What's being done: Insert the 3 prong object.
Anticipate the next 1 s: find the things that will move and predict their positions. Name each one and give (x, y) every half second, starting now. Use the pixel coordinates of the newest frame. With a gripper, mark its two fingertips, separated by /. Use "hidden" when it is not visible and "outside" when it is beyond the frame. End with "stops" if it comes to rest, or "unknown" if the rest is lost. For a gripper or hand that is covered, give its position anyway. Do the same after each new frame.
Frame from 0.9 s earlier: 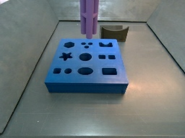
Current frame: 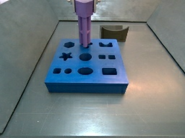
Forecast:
purple three-prong peg: (85, 20) (88, 24) (88, 34)
robot gripper: (74, 12)/(95, 12) (78, 18)/(97, 19) (79, 28)/(97, 29)

